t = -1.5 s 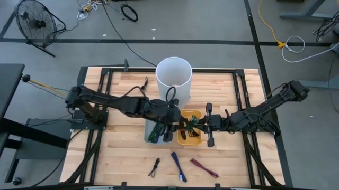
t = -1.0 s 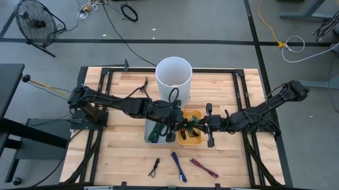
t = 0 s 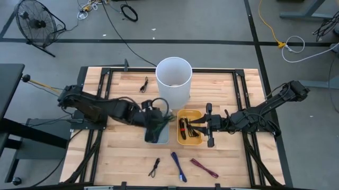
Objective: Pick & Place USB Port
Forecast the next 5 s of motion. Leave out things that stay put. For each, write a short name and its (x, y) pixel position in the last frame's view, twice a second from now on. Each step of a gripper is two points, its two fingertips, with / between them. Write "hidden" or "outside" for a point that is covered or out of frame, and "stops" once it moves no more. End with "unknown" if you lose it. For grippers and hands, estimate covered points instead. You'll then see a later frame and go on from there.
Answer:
green cable bundle: (165, 121) (162, 122) (160, 124) (157, 124) stops
robot's left gripper: (160, 122)/(160, 123) (157, 128)/(157, 128) (154, 125)/(155, 125) (152, 122)/(153, 124) (154, 120)/(155, 122) (141, 90)/(142, 92) (140, 82)/(141, 84) (139, 82)/(142, 84) (144, 83)/(149, 87) (144, 86)/(146, 87) (143, 84)/(143, 84)

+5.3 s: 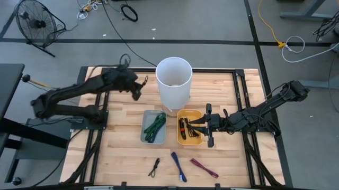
black USB cable: (144, 83) (142, 109) (155, 122) (168, 125) (179, 129) (185, 130) (187, 128) (189, 125) (189, 127) (190, 130) (191, 132)
robot's left gripper: (142, 86)/(143, 87) (141, 112)/(141, 113) (156, 125)/(156, 125) (168, 126)/(168, 126) (180, 130)/(180, 131) (186, 130)/(186, 131) (186, 128)/(186, 130) (181, 119)/(182, 125) (171, 123)/(171, 130) stops
robot's right gripper: (189, 127)/(189, 123) (189, 127)/(189, 123) (189, 130)/(189, 126) (189, 130)/(189, 126) (189, 131)/(189, 125) (188, 132)/(187, 123) (187, 127)/(187, 126) (189, 123)/(189, 122) (191, 125)/(191, 125) (190, 133)/(190, 132) (189, 133)/(190, 127)

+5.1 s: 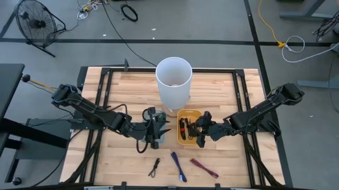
robot's left gripper: (170, 122)/(170, 129) (150, 101)/(153, 107) (138, 80)/(141, 85) (142, 78)/(146, 83) (151, 72)/(154, 76) (162, 75)/(164, 78) (167, 82)/(169, 85) (165, 82)/(167, 85) (165, 83)/(167, 86) (166, 85)/(166, 86) (159, 79)/(159, 79)

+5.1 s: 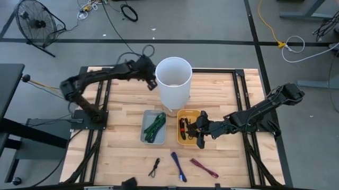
coiled black USB cable: hidden (139, 93) (147, 101) (160, 116) (174, 128) (178, 128) (179, 128) (183, 128) (187, 128) (191, 128) (192, 130)
robot's left gripper: (155, 77)/(155, 77) (136, 79)/(136, 80) (142, 112)/(142, 112) (158, 124)/(158, 124) (171, 129)/(171, 129) (176, 128)/(176, 128) (176, 128)/(176, 128) (177, 128)/(177, 130) stops
robot's right gripper: (186, 132)/(187, 127) (186, 132)/(187, 127) (186, 132)/(187, 127) (184, 132)/(185, 127) (181, 131)/(182, 125) (181, 131)/(181, 125) (181, 131)/(181, 124) (181, 124)/(181, 124) (190, 123)/(190, 123) (191, 127)/(192, 126) (190, 129)/(192, 124)

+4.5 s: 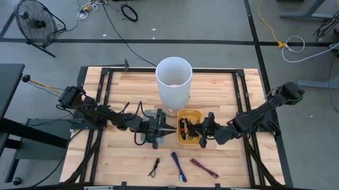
black USB cable: (191, 132) (192, 132) (192, 132) (193, 132) (193, 132) (193, 132) (193, 132) (193, 132) (193, 132) (190, 133) (185, 135)
coiled black USB cable: (191, 128) (192, 130) (193, 131) (194, 132) (194, 132) (194, 132) (194, 132) (194, 132) (194, 132) (191, 134) (186, 136)
maroon cable bundle: (204, 168) (204, 168) (204, 168) (204, 168) (204, 168) (204, 168) (204, 168) (204, 168) (203, 169) (197, 166) (193, 158)
robot's right gripper: (191, 127)/(192, 126) (190, 129)/(192, 124) (199, 159)/(199, 156) (205, 170)/(207, 167) (206, 169)/(208, 166) (203, 167)/(205, 164) (203, 167)/(205, 163) (203, 169)/(204, 165) (203, 170)/(203, 170) (194, 163)/(194, 163) (195, 160)/(195, 160)

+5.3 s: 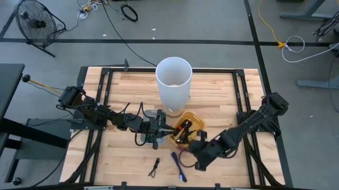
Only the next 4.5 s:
maroon cable bundle: (191, 153) (188, 145) (185, 138) (181, 131) (174, 128) (166, 124) (158, 121) (154, 121) stops
robot's left gripper: (176, 130)/(176, 132) (176, 129)/(176, 132) (176, 130)/(175, 132) (176, 128)/(175, 135) (176, 127)/(175, 135) (176, 131)/(176, 132) (163, 122)/(164, 123) (156, 121)/(156, 122) (155, 122)/(156, 124) (156, 124)/(156, 126)
robot's right gripper: (190, 152)/(190, 152) (196, 129)/(196, 129) (188, 129)/(188, 129) (180, 129)/(180, 129) (172, 128)/(172, 128) (172, 133)/(172, 130) (179, 132)/(179, 129) stops

